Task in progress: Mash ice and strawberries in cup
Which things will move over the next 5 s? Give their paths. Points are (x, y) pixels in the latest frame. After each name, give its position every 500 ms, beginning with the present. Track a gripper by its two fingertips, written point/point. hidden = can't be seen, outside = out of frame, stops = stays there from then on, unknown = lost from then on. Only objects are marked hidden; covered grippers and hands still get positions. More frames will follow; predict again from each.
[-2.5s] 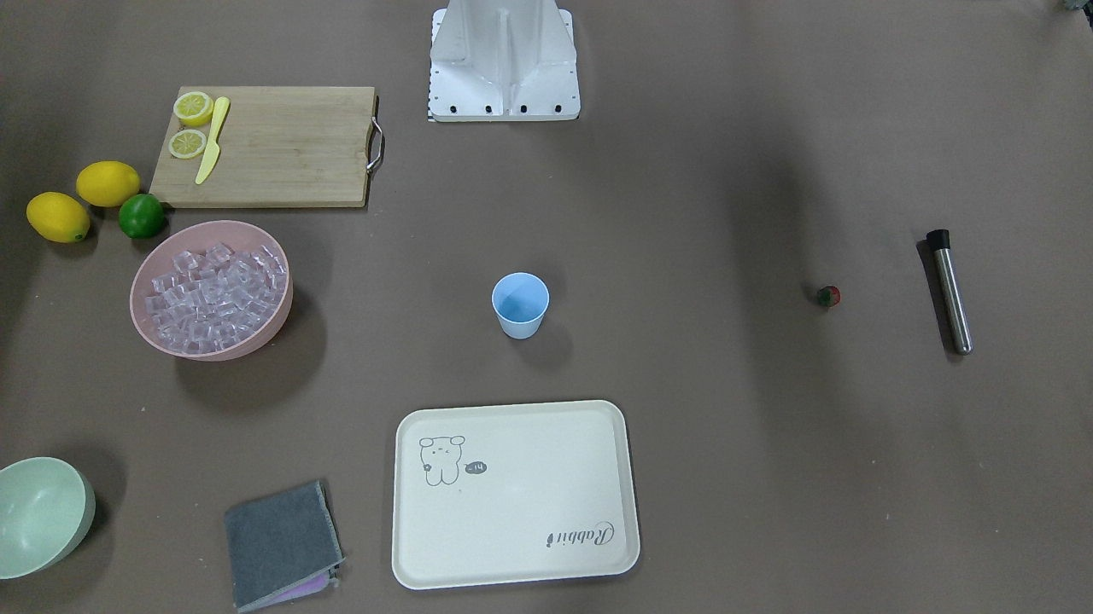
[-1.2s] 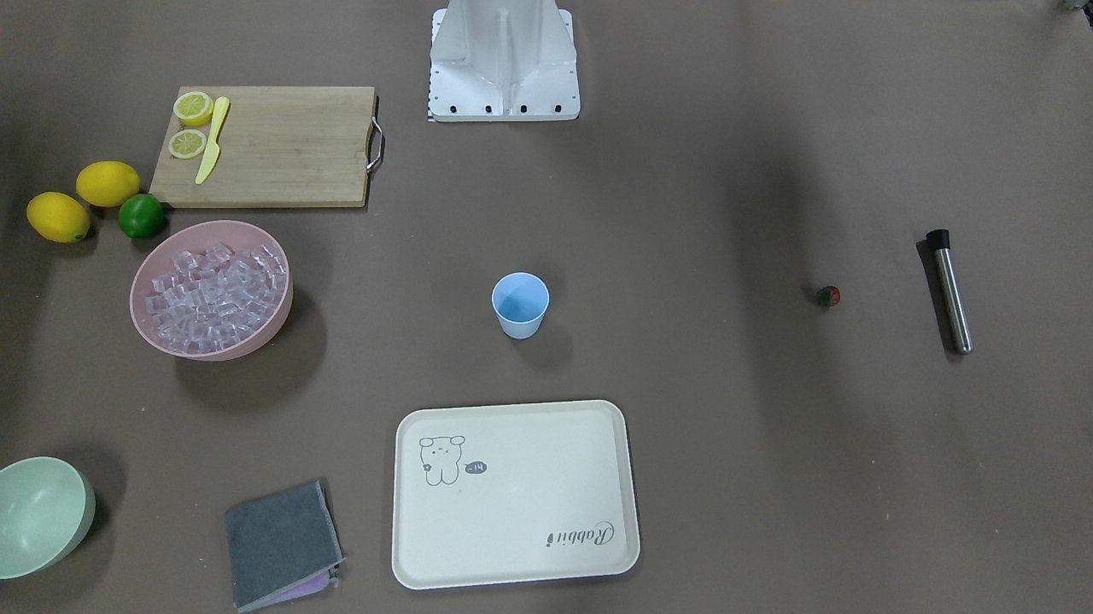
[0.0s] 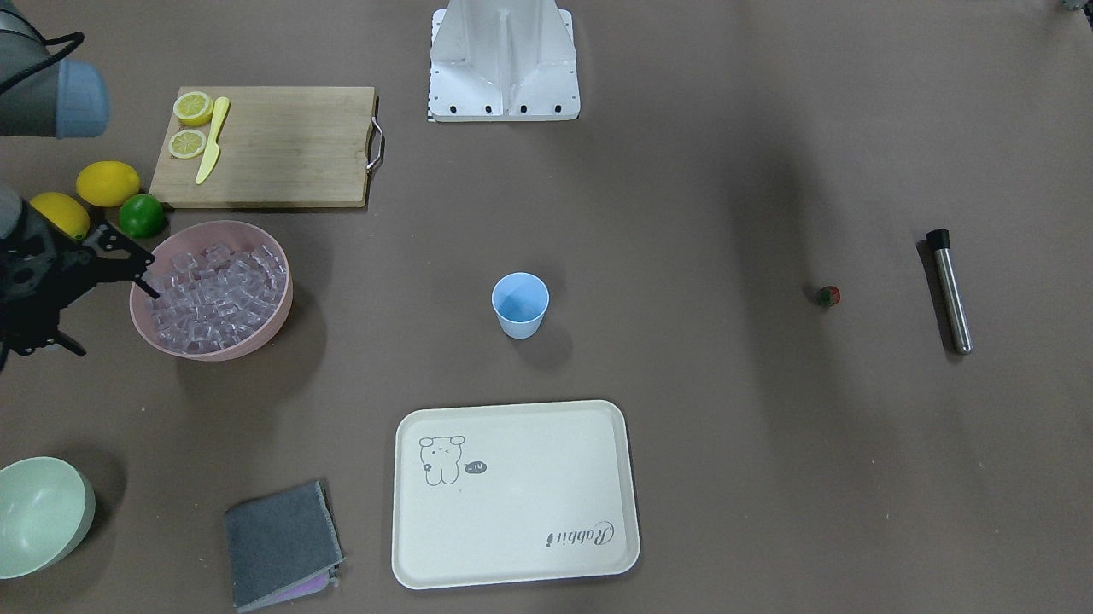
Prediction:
clear ice cube: (229, 310) (229, 310) (229, 310) (229, 310) (229, 310) (229, 310) (226, 312) (222, 314) (245, 310) (335, 292) (425, 275)
robot's right gripper: (149, 296)/(80, 348) (248, 291)/(195, 341) (249, 293)/(205, 334) (240, 296)/(210, 324) (235, 300)/(216, 316) (236, 301)/(222, 312) (232, 305)/(217, 315) (236, 306)/(221, 315) (232, 306)/(216, 314) (315, 291)/(299, 299) (429, 268)/(412, 273)

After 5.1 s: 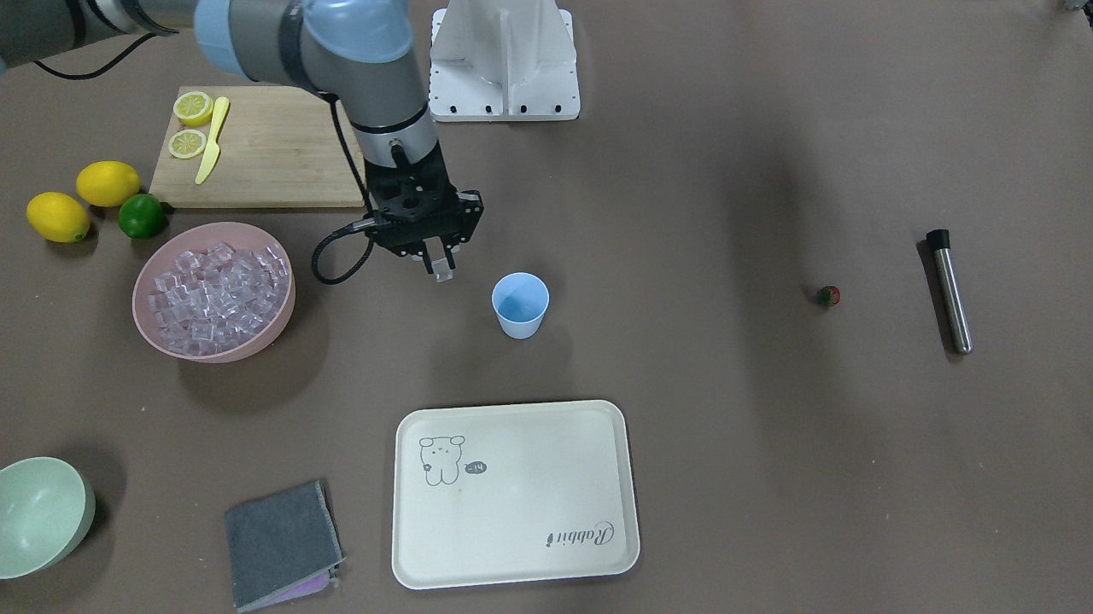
clear ice cube: (442, 271) (482, 271) (519, 273) (517, 296) (516, 310) stops
robot's right gripper: (449, 265)/(432, 269) (509, 257)/(493, 260) (525, 270)/(510, 273) (521, 284)/(506, 287) (529, 278)/(490, 285) (457, 265)/(404, 279) (336, 263)/(279, 278) (261, 260)/(210, 269) (244, 270)/(195, 277) (244, 275)/(204, 280) (256, 270)/(222, 275)

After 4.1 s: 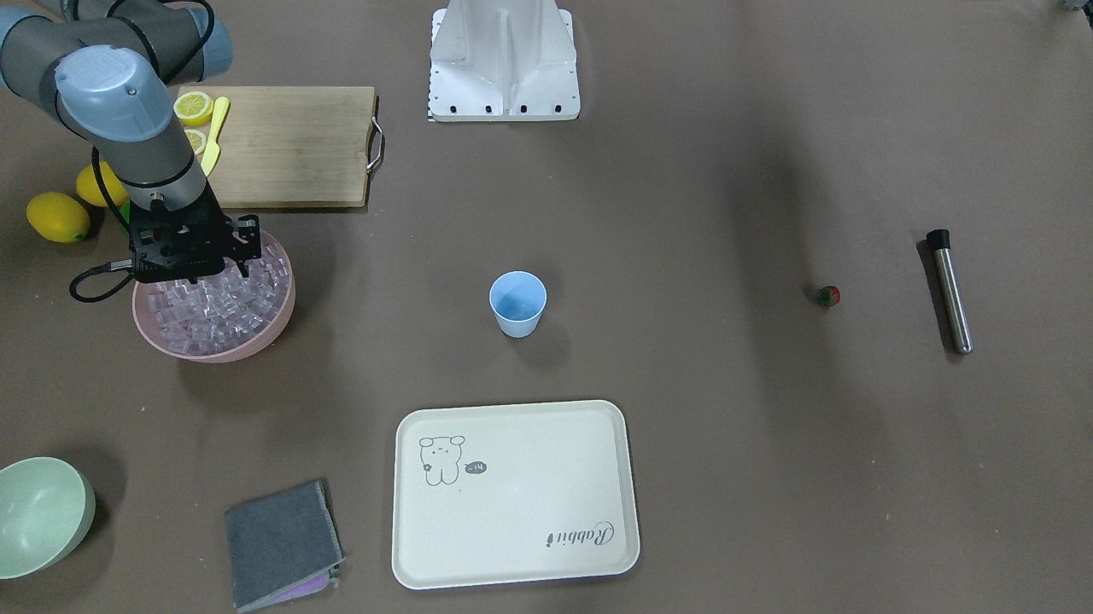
robot's right gripper: (243, 272)/(196, 278) (247, 274)/(209, 279) (256, 270)/(224, 275) (252, 273)/(229, 276) (244, 275)/(228, 278) (240, 276)/(224, 279) (241, 282)/(223, 285) (244, 284)/(228, 287) (233, 280)/(216, 283) (248, 282)/(223, 287) (258, 290)/(217, 303)

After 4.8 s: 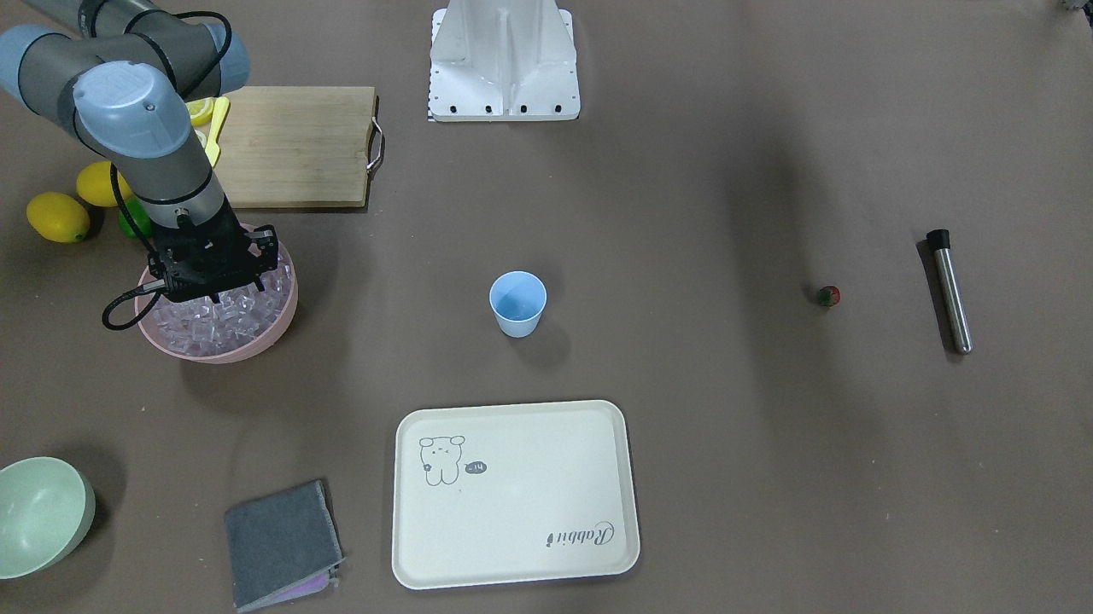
clear ice cube: (239, 304) (240, 306) (240, 309) (240, 311) (239, 311) (238, 312) (236, 311) (233, 309) (270, 302) (337, 289) (416, 277)
robot's right gripper: (259, 286)/(218, 297) (263, 294)/(220, 312) (257, 298)/(219, 316) (250, 301)/(228, 313) (245, 304)/(227, 312) (248, 301)/(219, 315) (246, 304)/(222, 316) (242, 305)/(225, 313) (246, 298)/(230, 306) (334, 285)/(317, 291) (426, 275)/(410, 280)

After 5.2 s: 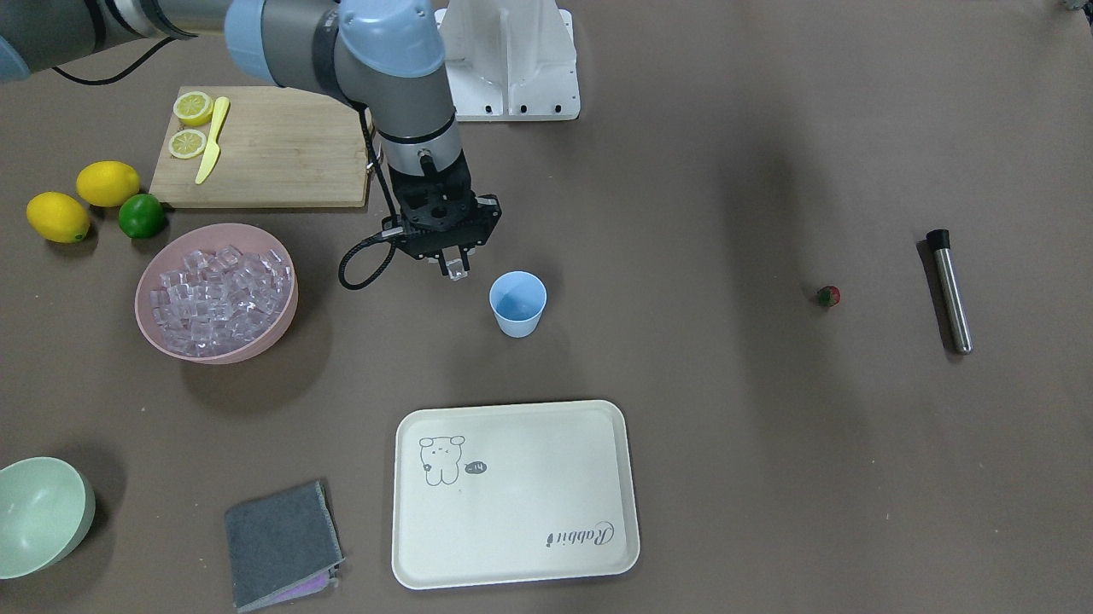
clear ice cube: (456, 271) (476, 283) (495, 295) (515, 307) stops
robot's right gripper: (462, 267)/(445, 271) (514, 266)/(497, 269) (522, 275)/(506, 277) (533, 280)/(506, 285) (504, 276)/(456, 286) (371, 276)/(319, 289) (268, 263)/(214, 276) (218, 270)/(165, 278) (227, 274)/(177, 280) (221, 277)/(173, 282) (215, 285)/(170, 290)

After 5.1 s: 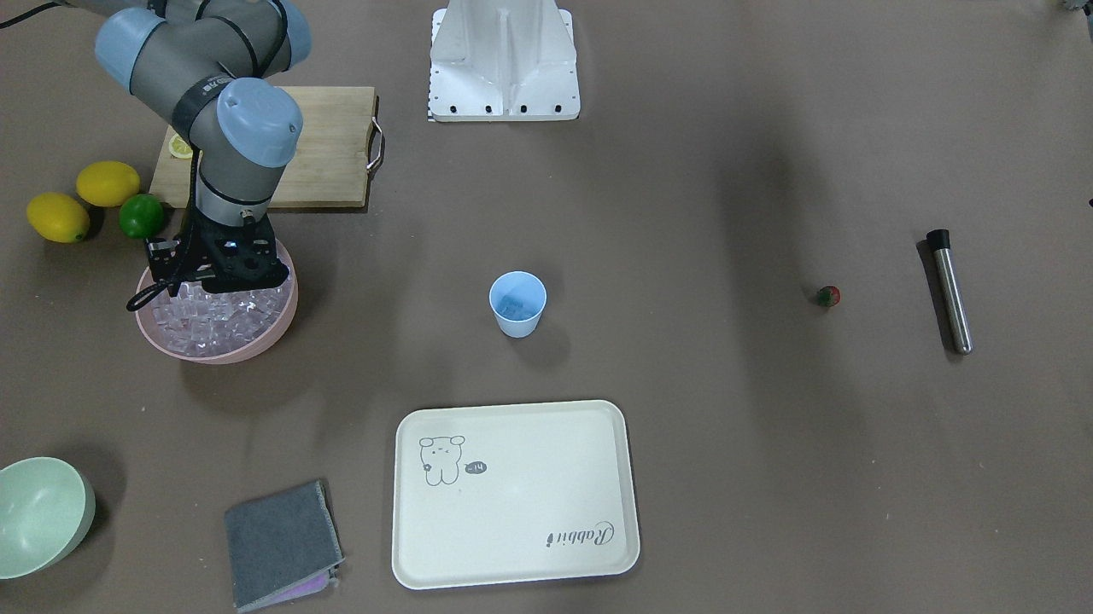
clear ice cube: (215, 295) (217, 298) (219, 301) (225, 298) (233, 290) (245, 283) (356, 271) (462, 256) (510, 262) (514, 286) (517, 307)
robot's right gripper: (215, 286)/(172, 291) (214, 290)/(184, 293) (217, 293)/(188, 296) (217, 295)/(197, 298) (213, 297)/(195, 299) (253, 279)/(233, 282) (357, 277)/(338, 281) (476, 243)/(459, 247) (542, 265)/(525, 267) (529, 293)/(513, 295) (526, 297)/(498, 300)

